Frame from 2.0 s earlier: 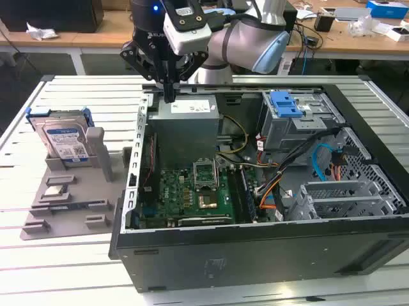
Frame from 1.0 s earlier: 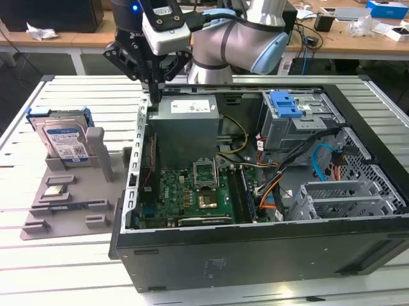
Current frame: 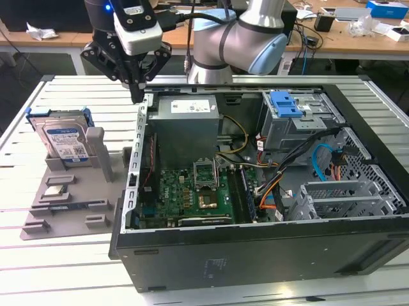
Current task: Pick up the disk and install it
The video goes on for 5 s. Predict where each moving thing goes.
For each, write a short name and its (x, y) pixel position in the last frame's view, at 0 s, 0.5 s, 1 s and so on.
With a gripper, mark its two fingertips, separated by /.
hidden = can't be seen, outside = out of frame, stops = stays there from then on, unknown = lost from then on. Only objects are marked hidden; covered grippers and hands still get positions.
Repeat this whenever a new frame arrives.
black two-finger gripper: (135, 103)/(141, 102) (129, 103)/(135, 102) (123, 103)/(129, 102) (117, 103)/(123, 102) (110, 103)/(115, 102) (101, 104)/(107, 102) (93, 104)/(98, 102) (84, 104)/(90, 103) (73, 104)/(79, 103) (62, 104)/(67, 103) (52, 104)/(58, 103)

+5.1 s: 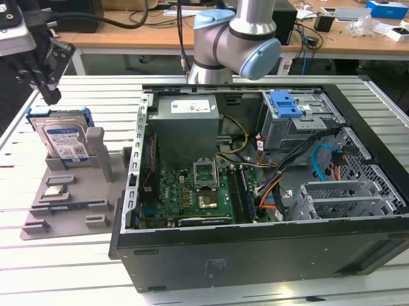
black two-finger gripper: (50, 105)/(56, 103) (39, 105)/(45, 104) (27, 105)/(33, 104) (16, 106)/(21, 104) (11, 106)/(17, 104) stops

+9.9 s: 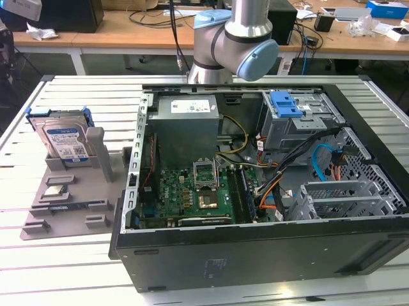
black two-finger gripper: (10, 110)/(17, 100) (11, 111)/(20, 99) (12, 112)/(22, 97) (13, 113)/(24, 96) (18, 115)/(29, 97) (24, 117)/(34, 100) (30, 121)/(40, 103) (35, 124)/(44, 107) (40, 128)/(48, 110) (44, 131)/(51, 113) (48, 134)/(55, 117)

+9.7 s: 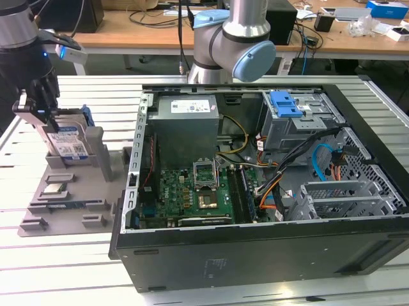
hard disk in blue caddy: (65, 136) (63, 132) (61, 126) (58, 119) (54, 110) (50, 101) (47, 93) (44, 84) (41, 76) (38, 68) (34, 59)
black two-finger gripper: (51, 133)/(54, 123) (49, 129)/(53, 119) (46, 122)/(49, 112) (42, 113)/(45, 103) (36, 103)/(40, 93) (31, 92)/(35, 84) (27, 84)/(30, 75) (23, 75)/(26, 66) (18, 66)/(22, 58) (13, 57)/(17, 49) (8, 47)/(12, 39)

